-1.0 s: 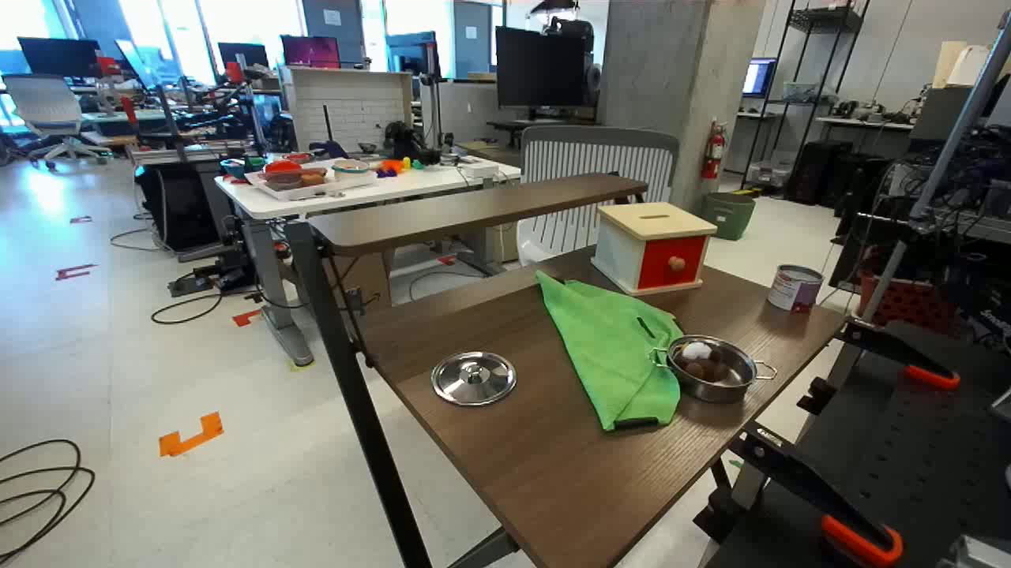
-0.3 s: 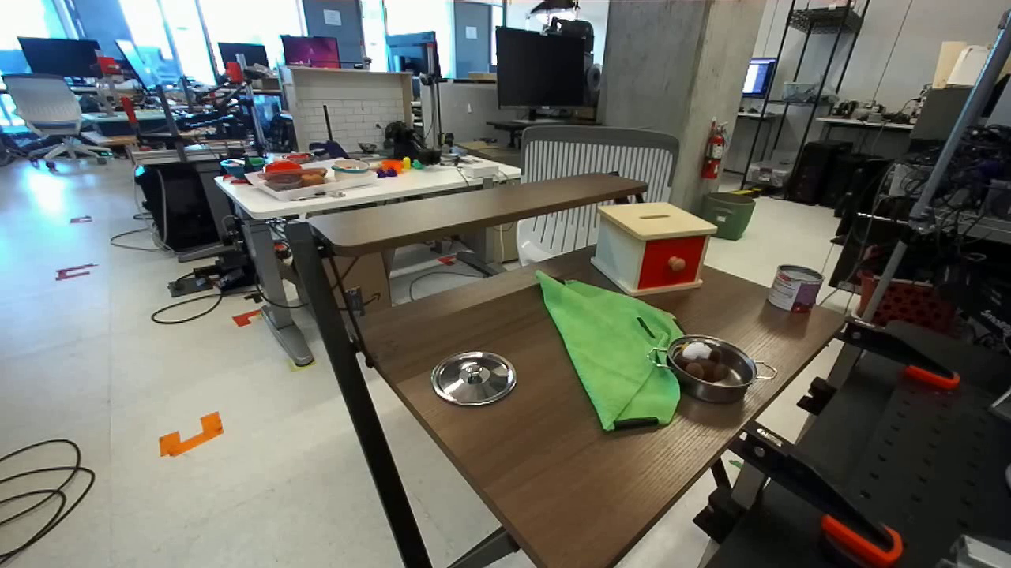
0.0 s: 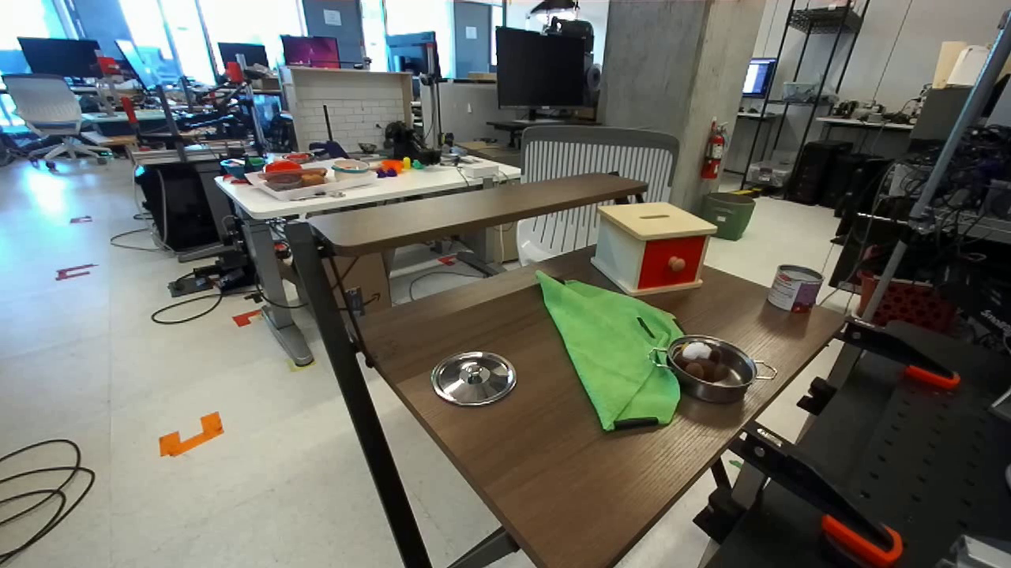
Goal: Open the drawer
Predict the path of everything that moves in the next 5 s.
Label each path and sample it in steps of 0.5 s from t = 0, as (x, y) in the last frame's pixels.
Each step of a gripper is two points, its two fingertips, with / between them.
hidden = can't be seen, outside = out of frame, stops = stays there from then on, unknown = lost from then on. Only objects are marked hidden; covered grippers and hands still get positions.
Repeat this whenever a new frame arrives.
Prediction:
gripper: outside outside (863, 120)/(804, 129) (857, 191)/(798, 201) (811, 228)/(755, 235) (764, 245)/(714, 254) (734, 258)/(687, 267) (713, 265)/(669, 274) (688, 266)/(669, 269) stops

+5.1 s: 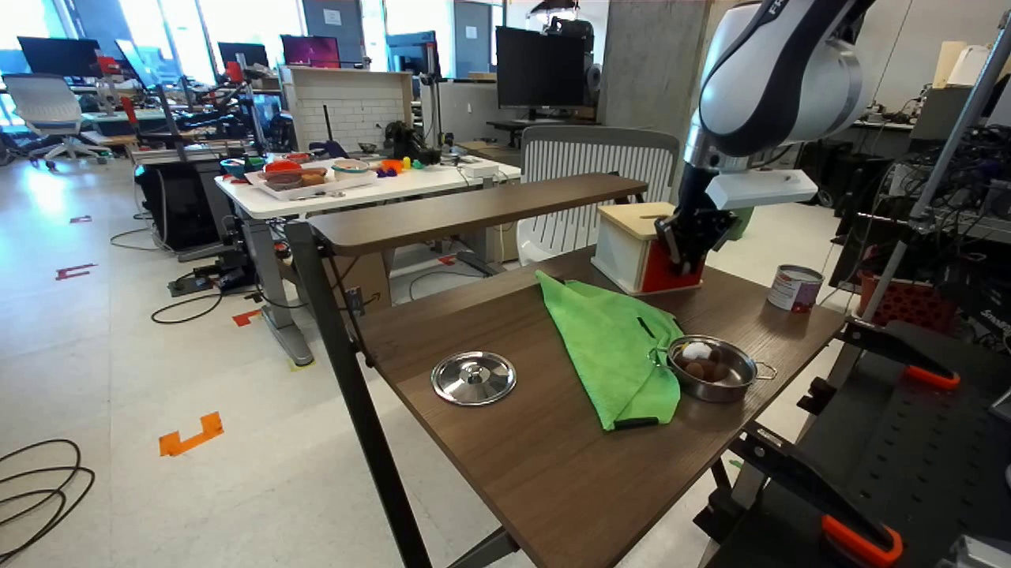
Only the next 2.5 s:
wooden drawer with red front: (665, 257) (676, 265) (684, 271) stops
gripper: (690, 272)/(676, 274) (704, 282)/(691, 285) (715, 289)/(701, 293) (726, 297)/(707, 302) (754, 298)/(710, 311) (776, 250)/(727, 260)

